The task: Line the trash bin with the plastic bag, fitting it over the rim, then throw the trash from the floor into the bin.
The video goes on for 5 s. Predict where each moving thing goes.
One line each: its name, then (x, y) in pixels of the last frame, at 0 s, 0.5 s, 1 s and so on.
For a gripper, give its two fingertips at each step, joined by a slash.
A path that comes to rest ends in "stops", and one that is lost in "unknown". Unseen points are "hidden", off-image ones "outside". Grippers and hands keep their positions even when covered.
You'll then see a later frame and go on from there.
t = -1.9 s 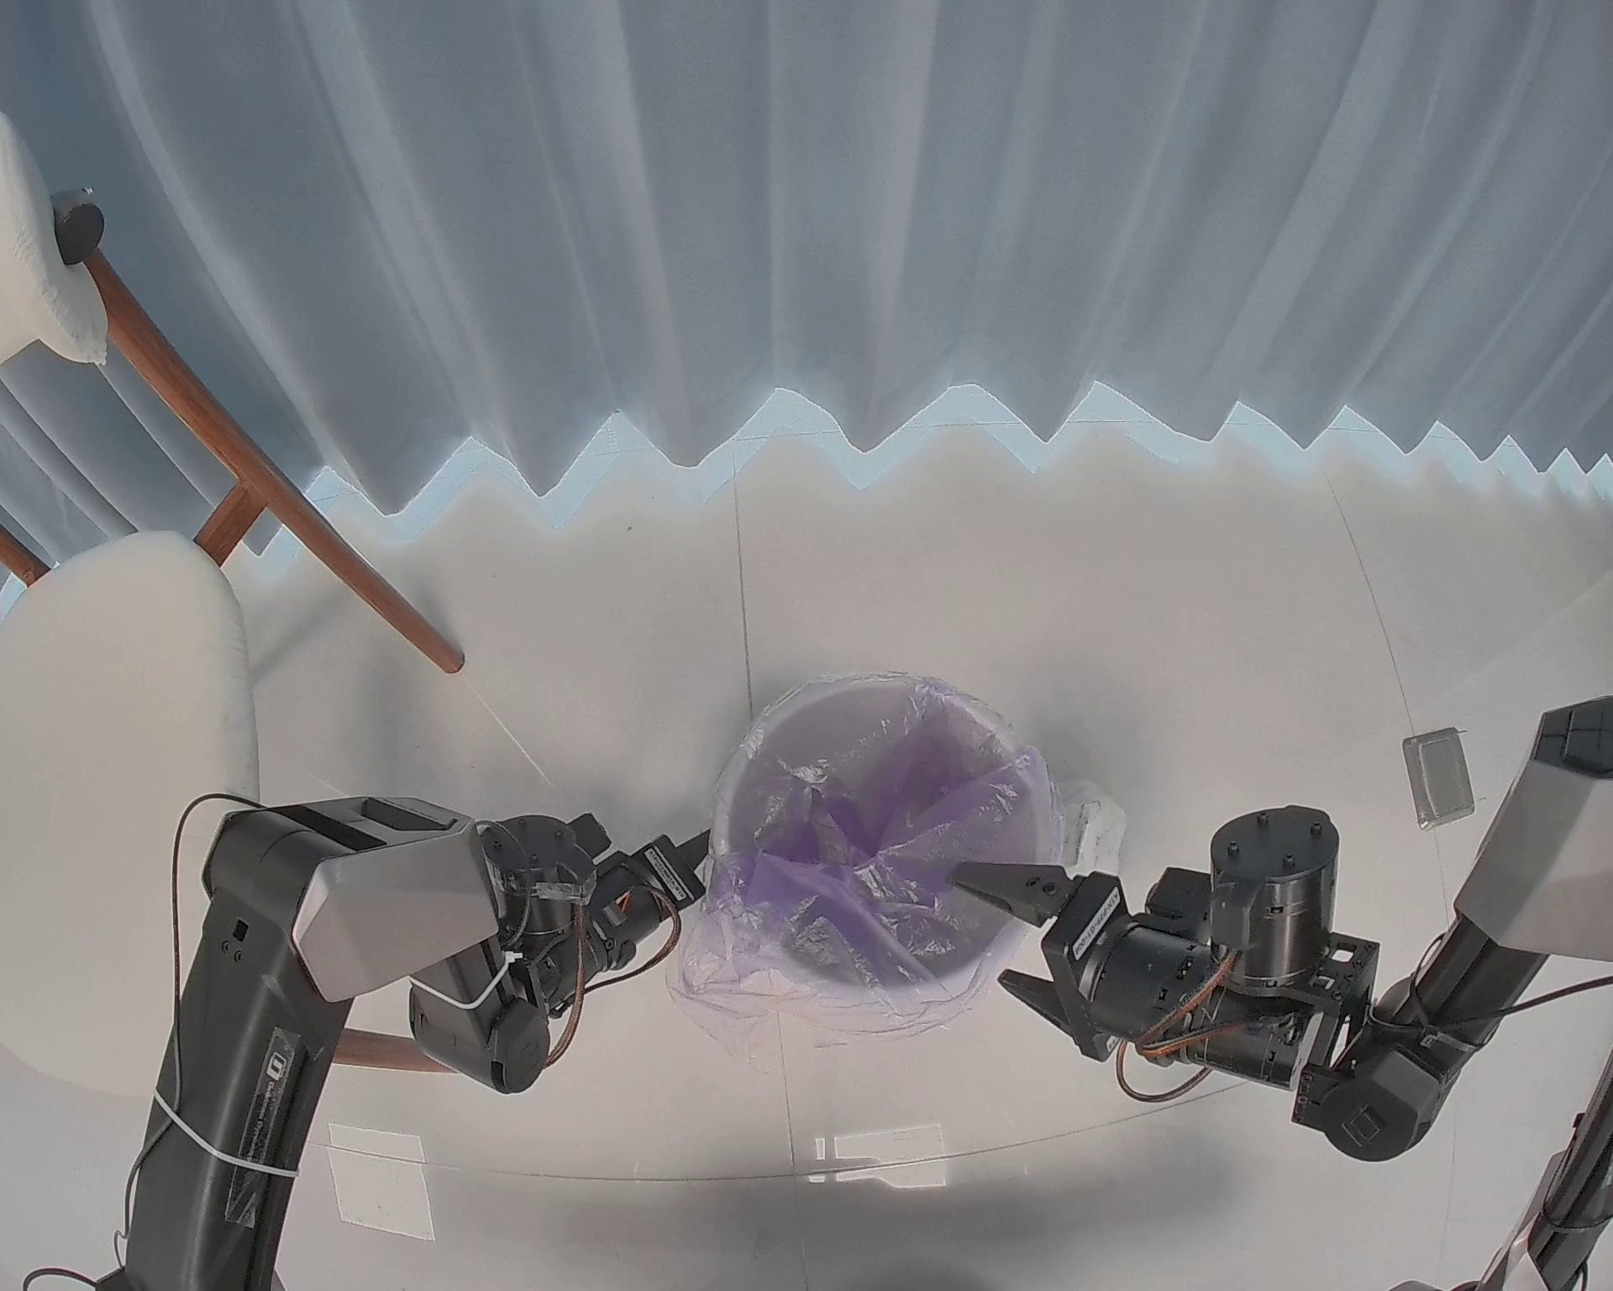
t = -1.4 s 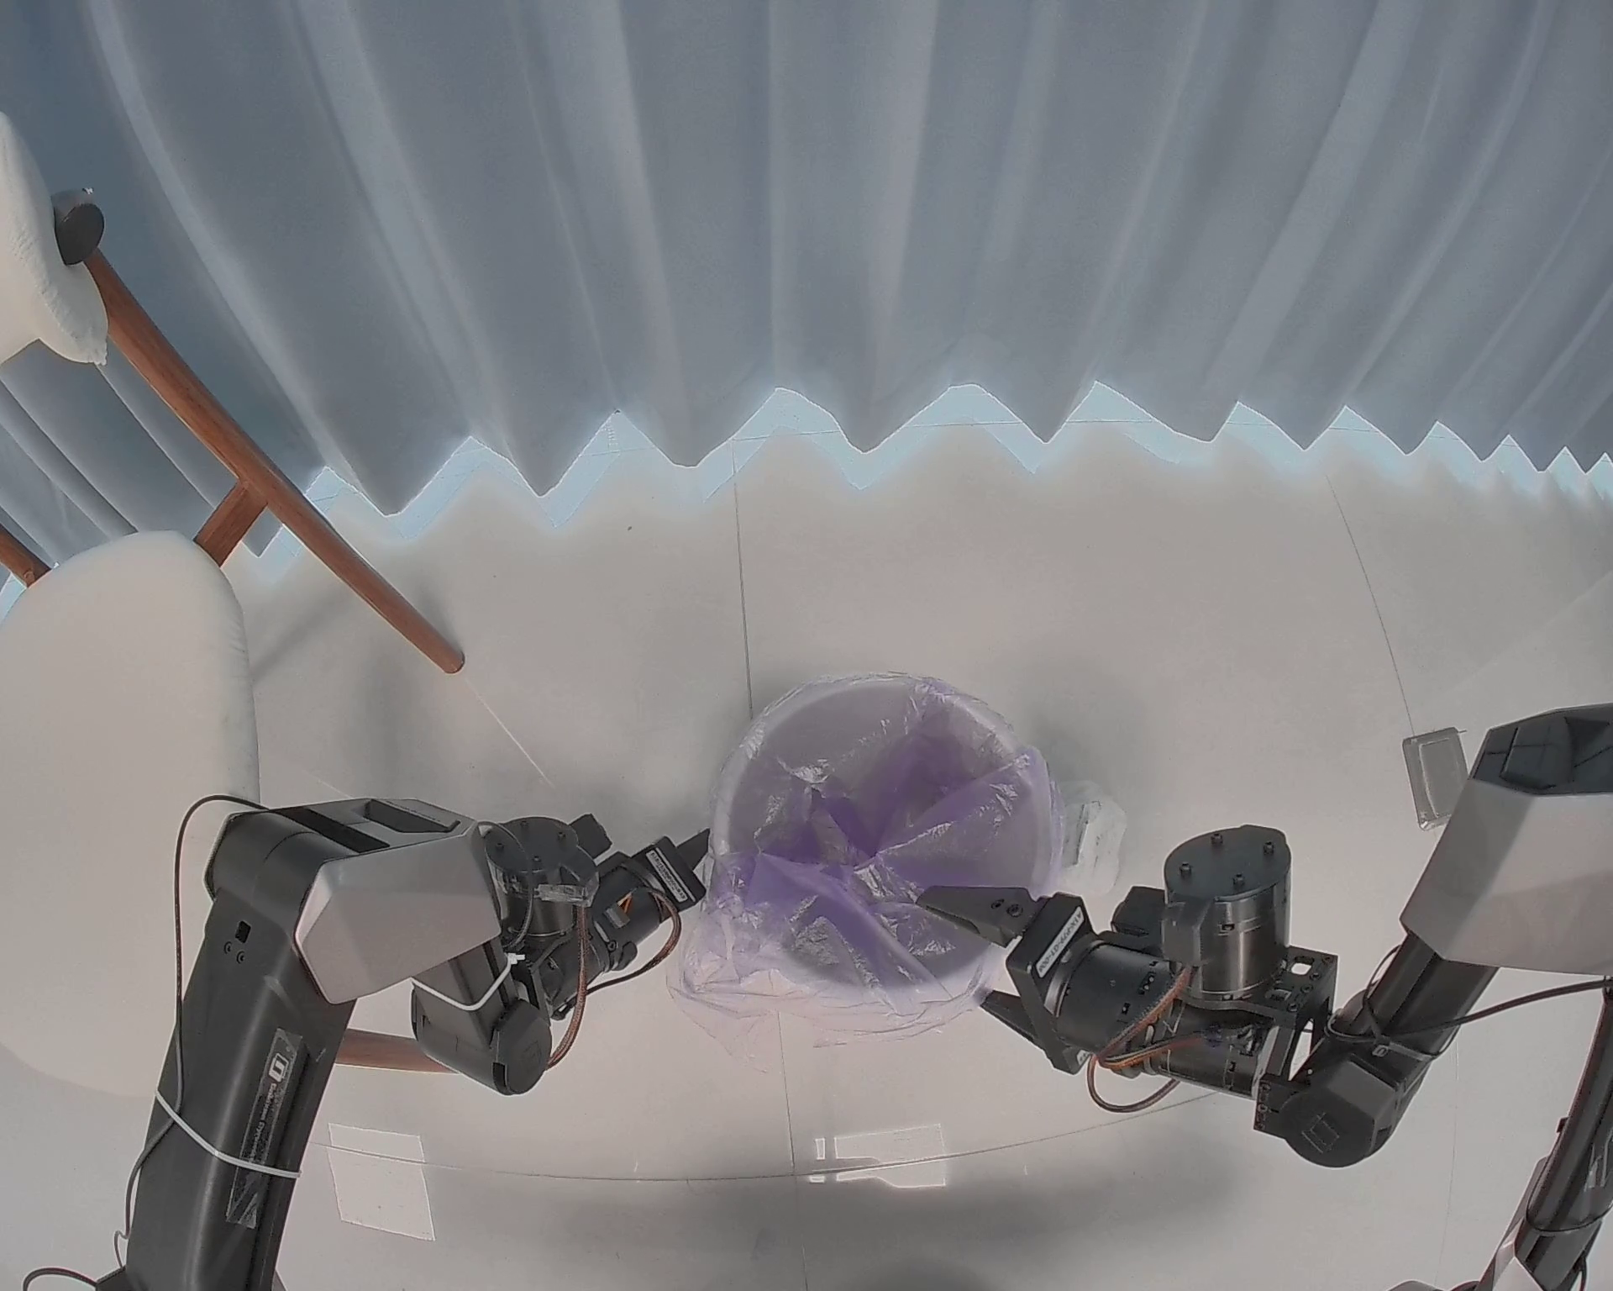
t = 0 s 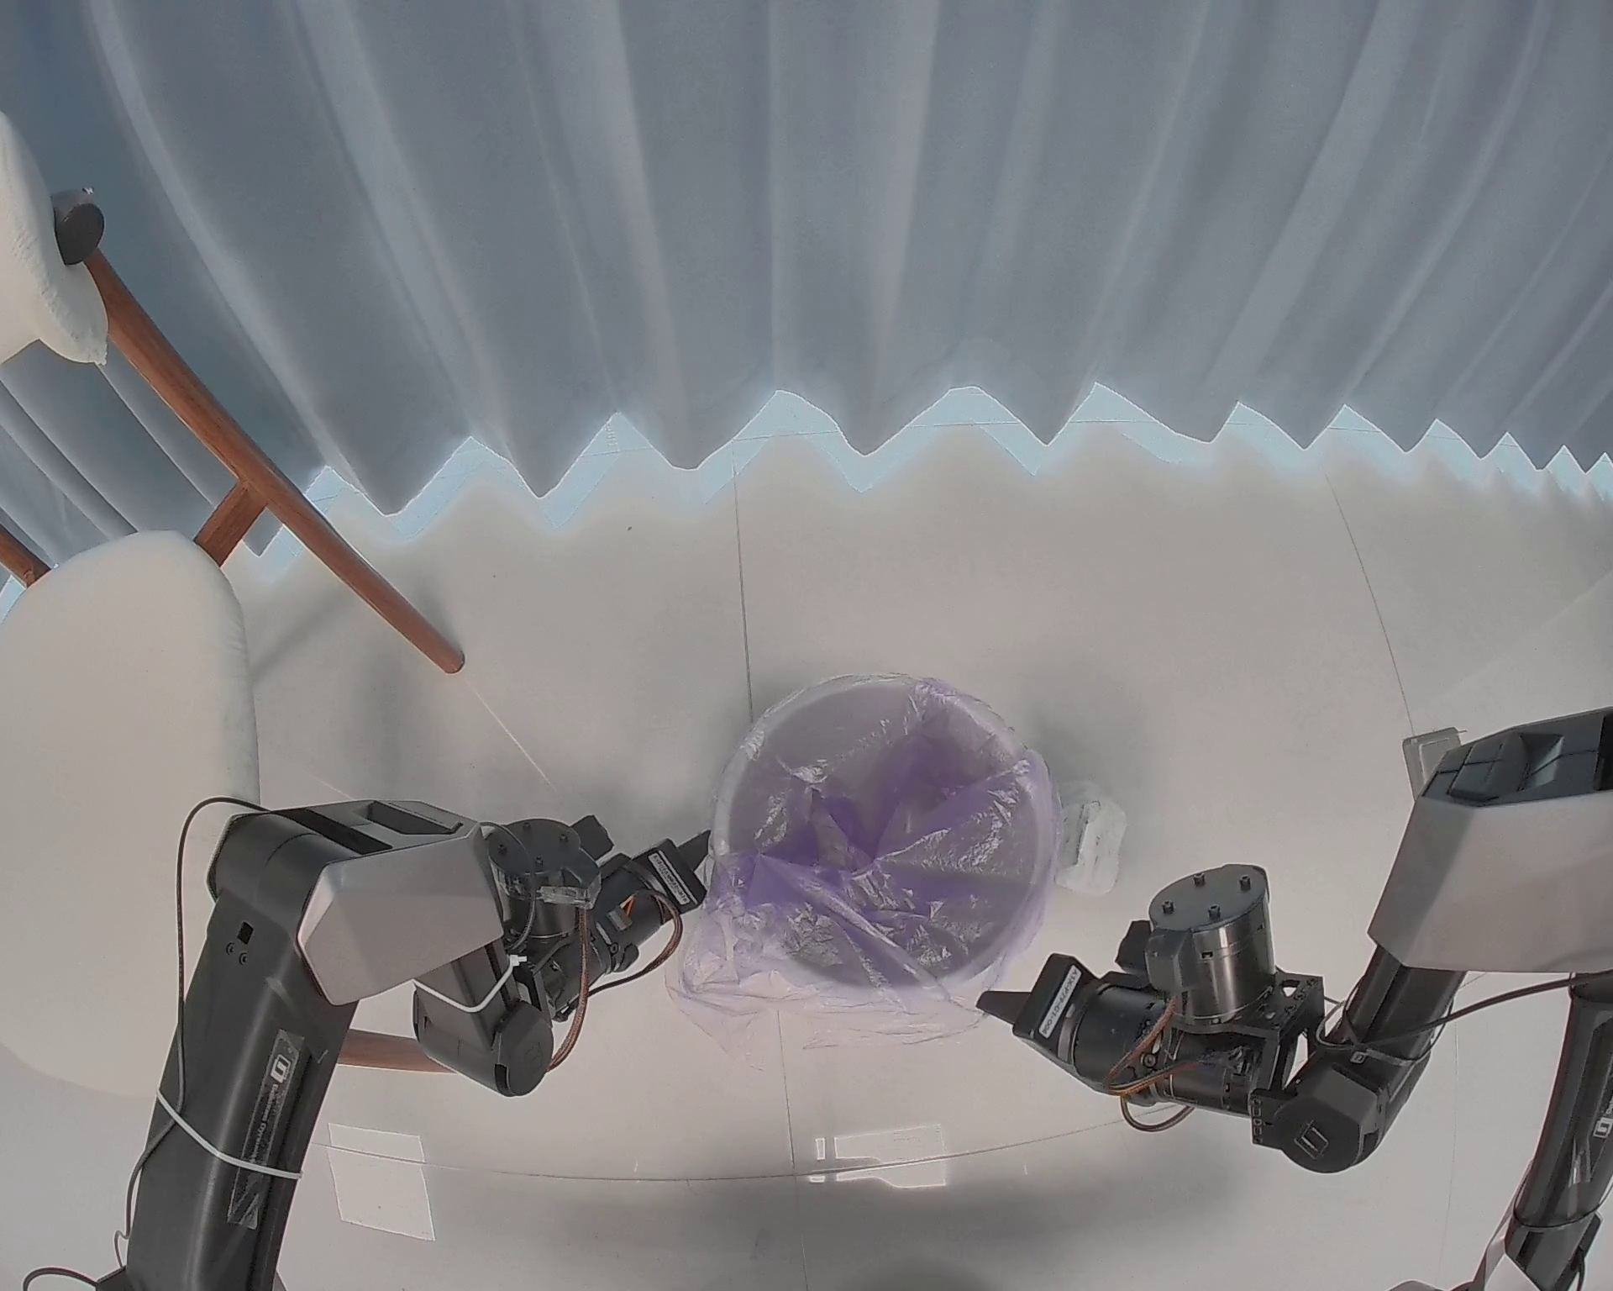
robot's left gripper: (707, 840)/(710, 838) (707, 841)/(711, 840) (708, 842)/(711, 841) (708, 843)/(711, 842) (708, 847)/(711, 845) (706, 845)/(710, 843) (703, 845)/(707, 844) (701, 860)/(704, 858) (659, 870)/(722, 836) (633, 819)/(676, 756) (624, 744)/(666, 675)
robot's right gripper: (982, 1010)/(987, 1013) (996, 1048)/(1002, 1049) (1009, 1044)/(1015, 1044) (1009, 1035)/(1019, 1035) (996, 1057)/(1102, 1056) (1047, 1000)/(1143, 1033) (1235, 975)/(1228, 1058) (1293, 960)/(1263, 1056) (1287, 956)/(1262, 1055) (1263, 971)/(1249, 1068) (1260, 972)/(1248, 1070)

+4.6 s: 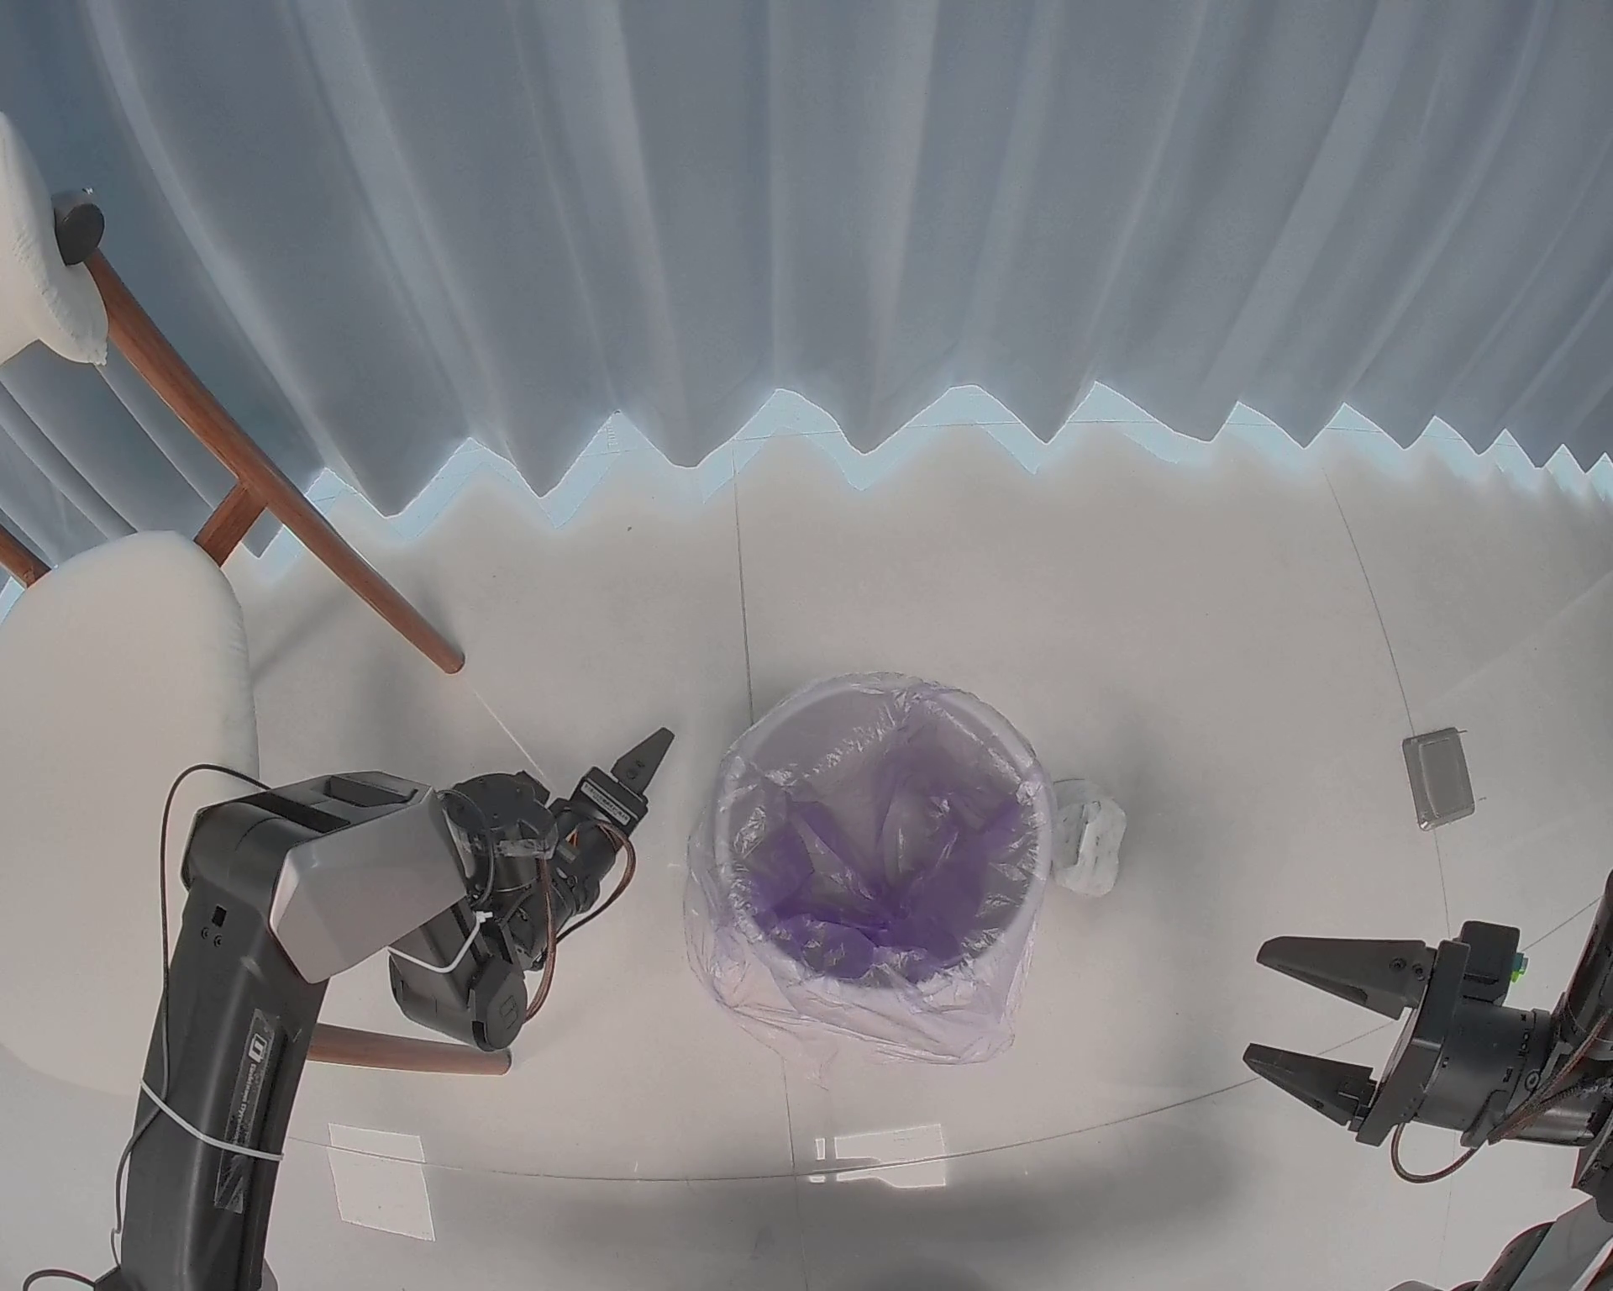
purple plastic bag: (870, 870) (870, 870) (870, 870) (870, 870) (870, 870) (868, 870) (855, 871) (827, 868) (827, 822) (827, 795) (827, 797)
crumpled white paper: (1084, 837) (1084, 837) (1084, 837) (1084, 837) (1084, 837) (1082, 837) (1071, 836) (1051, 835) (1049, 800) (1048, 779) (1048, 780)
robot's left gripper: (626, 802)/(668, 738) (630, 727)/(674, 658) (614, 558)/(710, 521) (494, 338)/(585, 264) (393, 350)/(460, 265) (411, 463)/(463, 432) (455, 520)/(496, 496) (476, 503)/(519, 468) (485, 523)/(532, 496) (625, 883)/(730, 918) (722, 1040)/(829, 1083)
robot's right gripper: (1262, 971)/(1249, 1069) (1259, 972)/(1247, 1070) (1252, 977)/(1241, 1074) (1337, 824)/(1269, 956) (1368, 703)/(1315, 791) (1257, 671)/(1296, 735) (1106, 814)/(1187, 818) (1003, 963)/(1096, 949) (970, 879)/(1067, 873) (989, 829)/(1083, 830) (1017, 783)/(1107, 792)

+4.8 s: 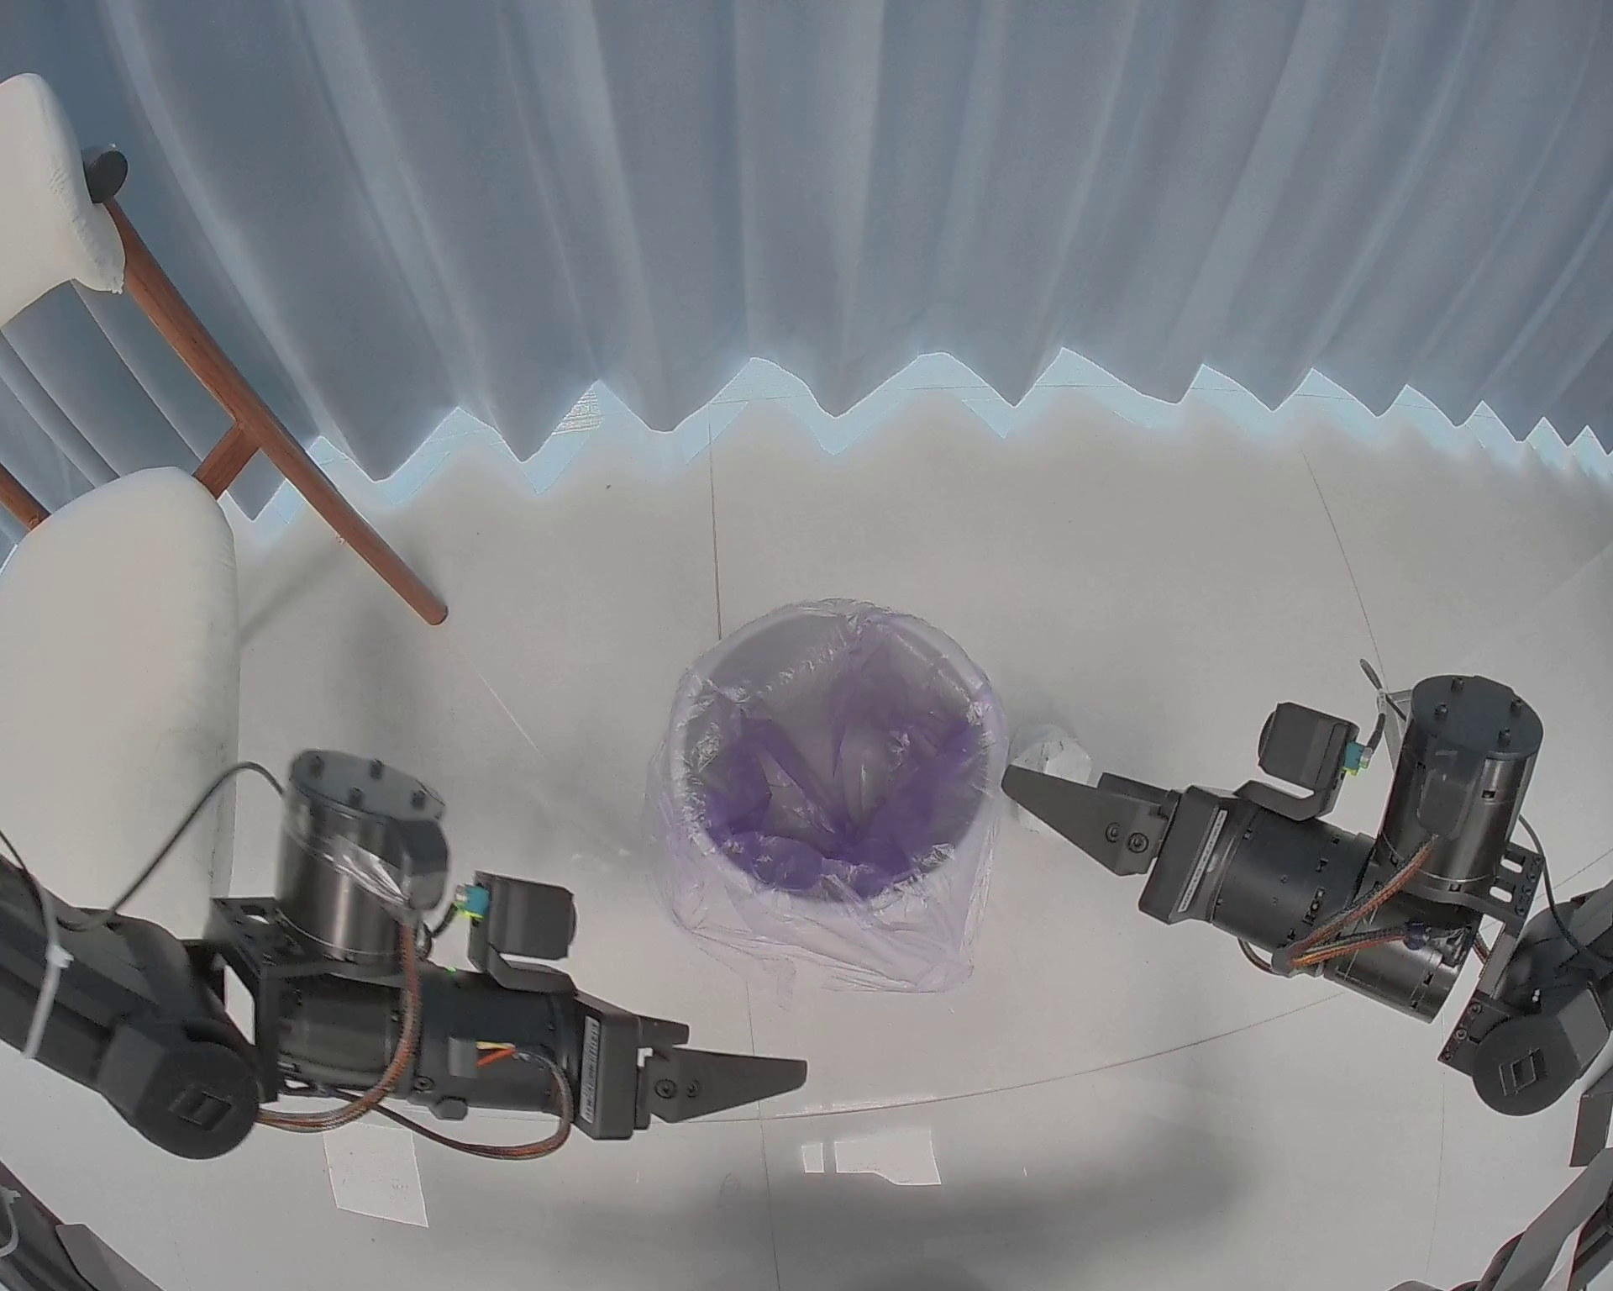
robot's left gripper: (690, 1032)/(801, 1072) (723, 1055)/(825, 1093) (702, 1037)/(799, 1063) (714, 989)/(805, 994) (704, 967)/(786, 968) (739, 977)/(744, 976) (718, 999)/(723, 998) (709, 988)/(746, 984) (687, 962)/(787, 972) (665, 933)/(775, 965) (592, 679)/(724, 757)
robot's right gripper: (1012, 792)/(1102, 799) (1020, 777)/(1109, 786) (1018, 782)/(1107, 790) (1018, 780)/(1107, 789) (1021, 772)/(1109, 782) (1019, 776)/(1108, 785) (1018, 779)/(1107, 787) (1017, 782)/(1106, 789) (1022, 772)/(1110, 781) (1026, 769)/(1113, 778) (983, 866)/(1078, 859)

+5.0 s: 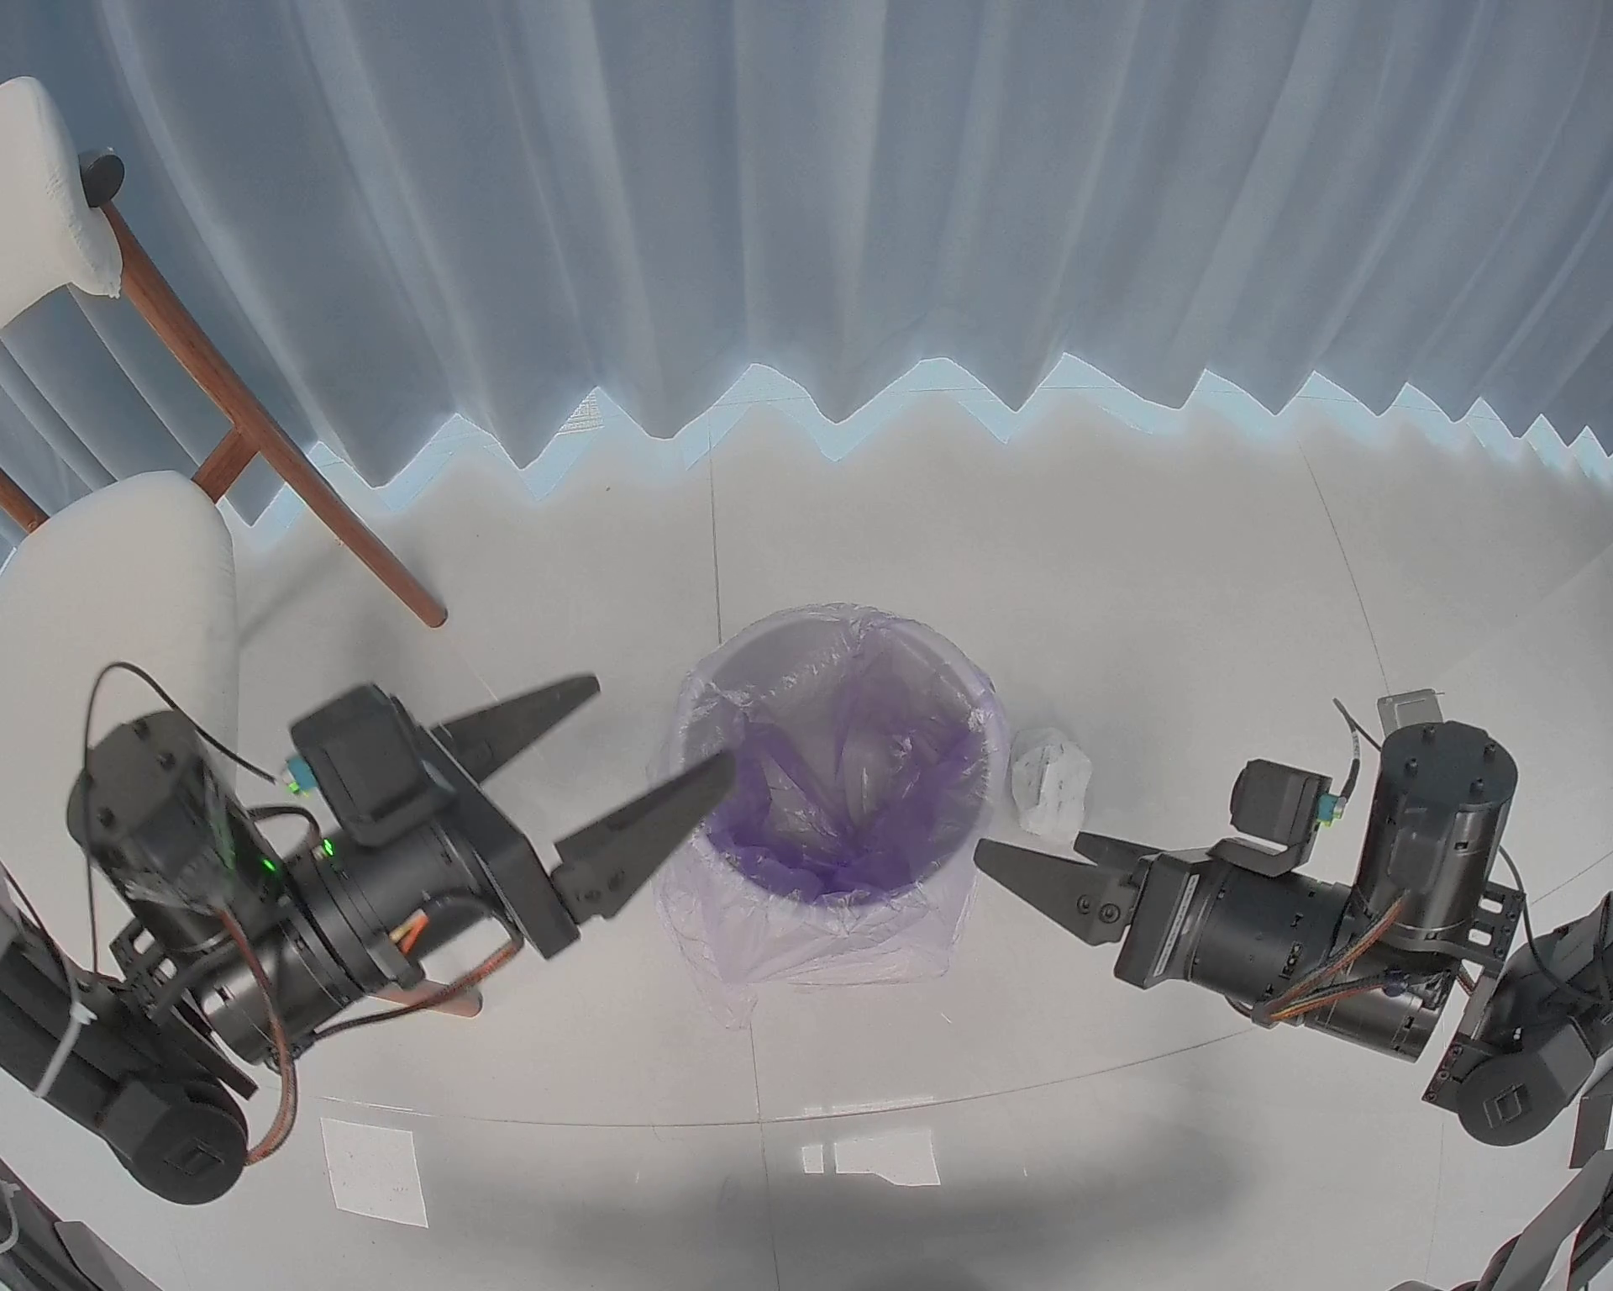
purple plastic bag: (824, 802) (824, 802) (824, 802) (808, 803) (752, 805) (663, 812) (642, 834) (672, 871) (703, 908) (727, 951) (738, 983)
crumpled white paper: (1048, 784) (1048, 784) (1048, 784) (1037, 786) (992, 789) (918, 797) (900, 816) (927, 844) (954, 873) (978, 908) (993, 935)
robot's left gripper: (592, 679)/(724, 757) (449, 156)/(495, 21) (364, 235)/(334, 106) (367, 342)/(308, 194) (327, 312)/(234, 160) (269, 338)/(171, 218) (156, 334)/(81, 234) (136, 320)/(54, 220) (129, 344)/(53, 239) (128, 333)/(42, 226) (137, 314)/(46, 198)
robot's right gripper: (983, 866)/(1078, 859) (965, 914)/(1064, 902) (983, 886)/(1082, 882) (984, 883)/(1083, 881) (984, 894)/(1089, 887) (994, 942)/(1102, 911) (977, 1018)/(1085, 979) (971, 1003)/(1081, 969) (968, 1003)/(1076, 971) (957, 974)/(1065, 946) (980, 965)/(1081, 942)

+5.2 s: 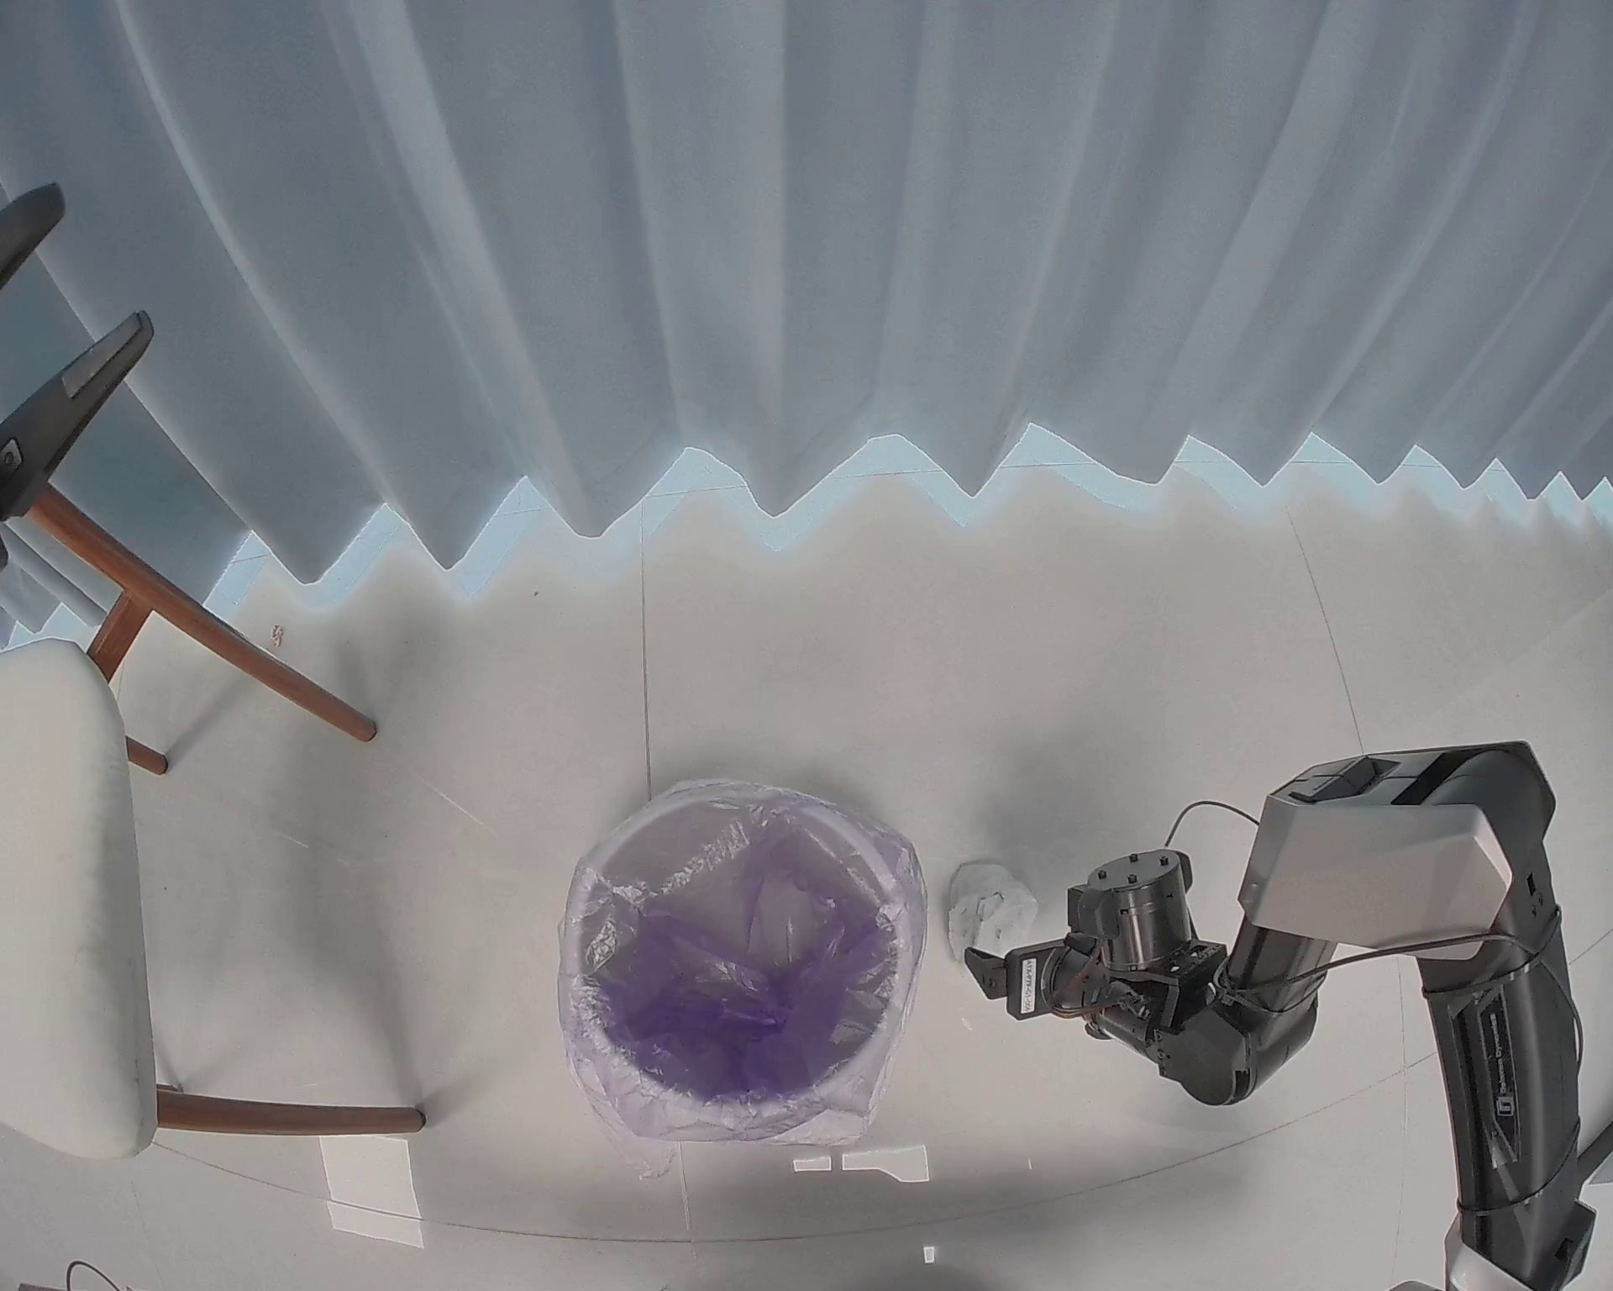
crumpled white paper: (993, 920) (988, 898) (988, 898) (988, 898) (988, 898) (999, 898) (1039, 887) (1056, 831) (980, 764) (872, 867) (862, 885)
robot's left gripper: (139, 315)/(48, 199) (136, 310)/(46, 193) (140, 327)/(50, 214) (144, 333)/(54, 220) (150, 345)/(59, 236) (151, 347)/(60, 238) (147, 340)/(57, 233) (146, 339)/(53, 233) (179, 372)/(70, 270) (212, 411)/(36, 321) (242, 491)/outside
robot's right gripper: (973, 961)/(1073, 939) (952, 949)/(1049, 929) (943, 915)/(1040, 896) (936, 897)/(1032, 880) (958, 905)/(1015, 895) (992, 903)/(1002, 901) (1045, 905)/(1056, 904) (1080, 845)/(1092, 845) (1001, 818)/(1013, 816) (897, 915)/(909, 911) (886, 933)/(898, 929)

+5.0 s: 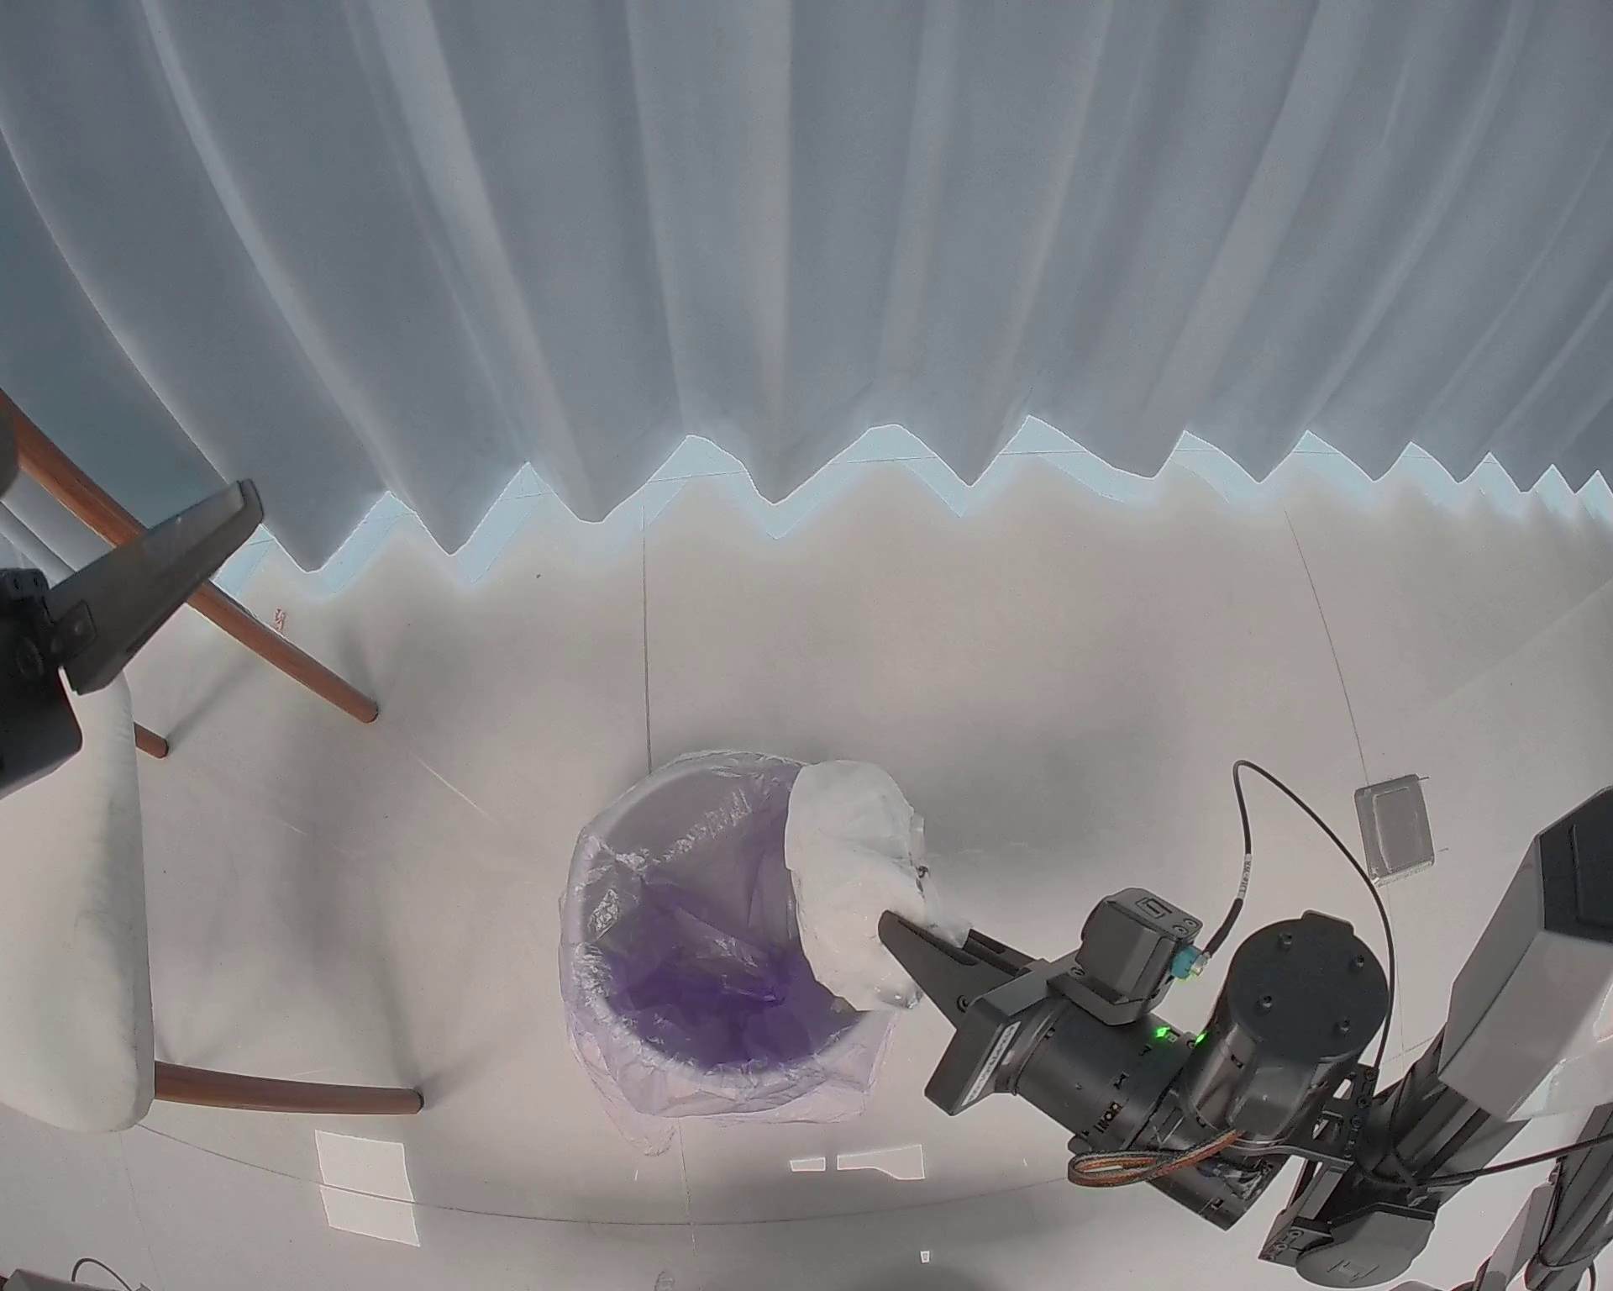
purple plastic bag: (738, 938) (759, 941) (780, 945) (784, 946) (784, 946) (779, 932) stops
crumpled white paper: (862, 885) (859, 908) (855, 931) (850, 887) (833, 893) (799, 919) (784, 930) stops
robot's left gripper: (242, 491)/outside (239, 503)/outside (234, 573)/outside (245, 628)/outside (246, 629)/outside (246, 628)/outside (246, 629)/outside (258, 649)/outside (275, 740)/outside (228, 728)/outside (88, 681)/outside
robot's right gripper: (886, 933)/(898, 929) (895, 951)/(908, 947) (886, 979)/(899, 975) (864, 920)/(877, 918) (857, 936)/(875, 932) (792, 940)/(931, 917) (792, 939)/(931, 916) (828, 804)/(970, 796) (1014, 502)/(1133, 516) (1213, 684)/(1306, 600) (1438, 524)/(1505, 515)

